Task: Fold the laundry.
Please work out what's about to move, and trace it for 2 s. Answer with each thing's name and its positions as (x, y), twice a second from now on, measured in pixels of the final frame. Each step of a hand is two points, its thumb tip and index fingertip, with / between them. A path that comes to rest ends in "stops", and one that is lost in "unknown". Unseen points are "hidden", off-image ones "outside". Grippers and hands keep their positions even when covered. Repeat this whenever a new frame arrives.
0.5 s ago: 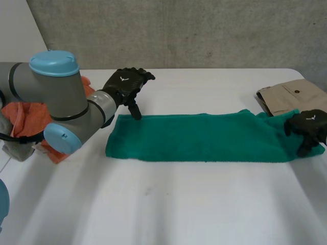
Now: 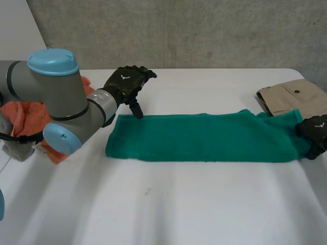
green towel: (213, 137) (239, 142) (220, 143) (204, 141) (199, 141)
left robot hand: (141, 117)/(156, 77) (136, 111)/(152, 68) (120, 99)/(133, 52) (125, 104)/(139, 58) (146, 106)/(162, 60)
right robot hand: (309, 157)/(298, 134) outside (235, 117)/(223, 102) (180, 138)/(171, 125) (236, 129)/(228, 111)

